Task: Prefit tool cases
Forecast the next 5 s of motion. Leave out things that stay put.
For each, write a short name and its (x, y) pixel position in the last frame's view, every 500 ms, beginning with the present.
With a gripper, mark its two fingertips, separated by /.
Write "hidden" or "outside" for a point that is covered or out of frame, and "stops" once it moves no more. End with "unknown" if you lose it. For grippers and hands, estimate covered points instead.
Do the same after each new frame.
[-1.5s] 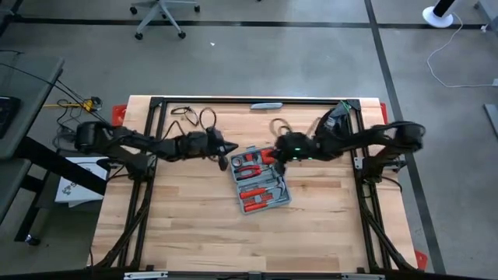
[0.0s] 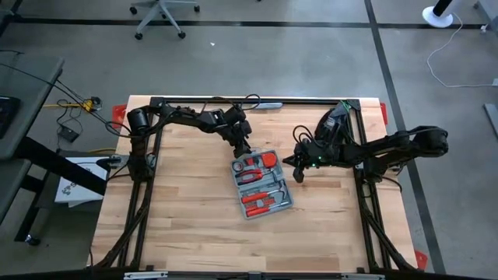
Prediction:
grey-blue tool case with red tools: (261, 184) (263, 188) (265, 191) (265, 191) (265, 191) (264, 193) (263, 194) (255, 180) (252, 175) (252, 166) (253, 159)
robot's left gripper: (250, 149)/(251, 153) (251, 153)/(252, 155) (251, 156)/(251, 156) (251, 151)/(252, 153) (253, 158)/(254, 161) (252, 161)/(253, 162) (252, 161)/(252, 162) (247, 147)/(247, 147) (247, 142)/(247, 142) (247, 134)/(247, 135) (249, 126)/(249, 127)
robot's right gripper: (283, 161)/(283, 161) (283, 160)/(283, 160) (284, 161)/(284, 161) (284, 161)/(284, 161) (284, 161)/(284, 161) (284, 161)/(284, 161) (284, 161)/(284, 161) (282, 166)/(282, 166) (275, 178)/(275, 178) (274, 180)/(274, 180) (274, 183)/(274, 183)

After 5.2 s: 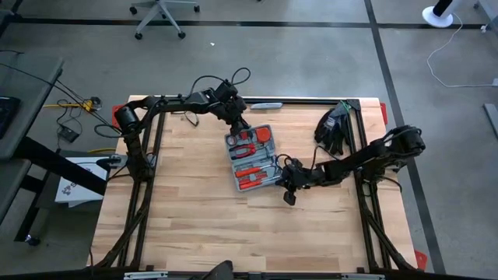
robot's left gripper: (249, 126)/(249, 127) (251, 131)/(251, 131) (251, 132)/(251, 132) (255, 139)/(255, 139) (257, 152)/(257, 153) (252, 169)/(252, 172) (255, 173)/(256, 179) (256, 178)/(257, 184) (240, 169)/(241, 173) (213, 163)/(214, 165) (210, 161)/(210, 162)
robot's right gripper: (275, 183)/(275, 183) (269, 187)/(269, 187) (269, 186)/(269, 186) (269, 185)/(269, 185) (269, 178)/(269, 178) (269, 177)/(269, 177) (270, 181)/(270, 181) (271, 185)/(271, 185) (284, 175)/(284, 175) (299, 170)/(299, 170) (304, 145)/(304, 145)

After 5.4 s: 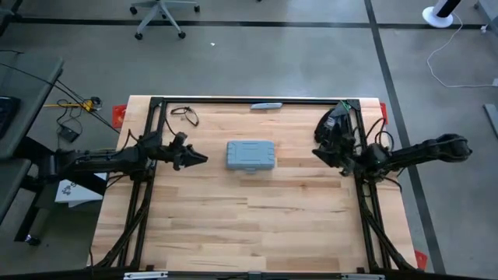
robot's left gripper: (208, 159)/(207, 160) (198, 159)/(197, 161) (197, 157)/(195, 159) (194, 166)/(191, 168) (193, 168)/(190, 170) (193, 168)/(190, 169) (193, 168)/(190, 169) (192, 173)/(189, 174) stops
robot's right gripper: (314, 150)/(314, 150) (317, 154)/(317, 154) (325, 148)/(325, 148) (324, 187)/(324, 187) (325, 192)/(325, 192) (318, 171)/(318, 171) (317, 168)/(317, 168) (315, 158)/(315, 158) (316, 147)/(316, 147) stops

